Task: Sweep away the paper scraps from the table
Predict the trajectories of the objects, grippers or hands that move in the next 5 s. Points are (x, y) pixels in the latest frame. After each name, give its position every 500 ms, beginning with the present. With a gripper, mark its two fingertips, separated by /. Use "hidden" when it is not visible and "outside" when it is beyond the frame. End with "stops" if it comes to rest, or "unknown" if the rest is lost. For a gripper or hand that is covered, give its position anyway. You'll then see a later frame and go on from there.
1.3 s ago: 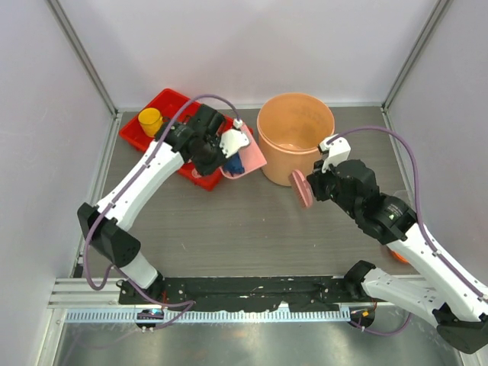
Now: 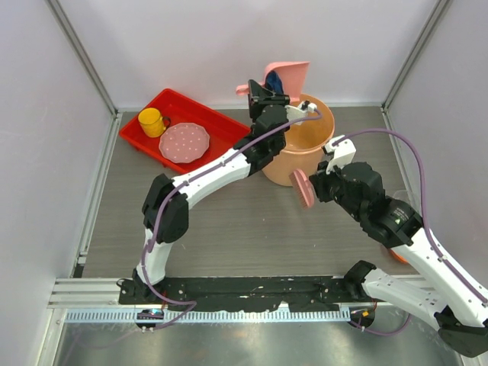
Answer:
pink dustpan: (279, 82) (277, 73) (273, 69) (253, 122) (238, 211) (245, 228) (247, 226) (249, 226) (249, 223) (250, 220) (251, 216)
pink hand brush: (304, 188) (304, 188) (304, 188) (303, 189) (301, 190) (301, 189) (298, 192) (288, 201) (277, 210) (265, 217) (256, 223)
robot's left gripper: (252, 84)/(251, 89) (263, 88)/(261, 91) (257, 81)/(256, 85) (217, 114)/(220, 121) (207, 220)/(208, 226) (222, 233)/(222, 238) (225, 227)/(226, 236) (221, 203)/(225, 219) (196, 189)/(205, 202) stops
robot's right gripper: (312, 177)/(315, 176) (312, 177)/(315, 176) (312, 177)/(315, 176) (310, 179)/(312, 177) (308, 178)/(310, 177) (308, 178)/(310, 177) (307, 179)/(310, 178) (292, 190)/(294, 189) (266, 215)/(268, 213) (245, 226)/(247, 224) (237, 221)/(239, 219)

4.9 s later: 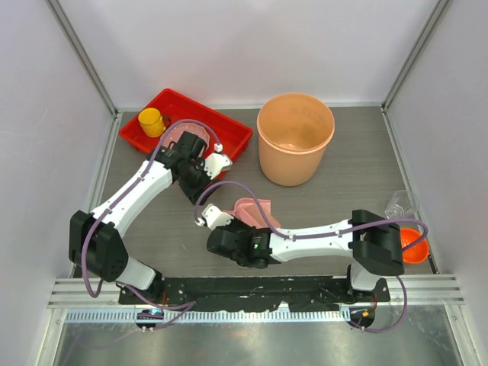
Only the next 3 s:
robot's left gripper: (195, 190)/(204, 203) (193, 189)/(202, 202) (191, 188)/(201, 200) (161, 171)/(177, 177) (126, 183)/(146, 180) (132, 189)/(153, 184) (135, 186)/(157, 181)
robot's right gripper: (238, 222)/(239, 220) (226, 234)/(238, 219) (214, 241)/(229, 218) (268, 193)/(291, 187) (316, 179)/(343, 185) (339, 195)/(365, 204) (339, 191)/(365, 200)

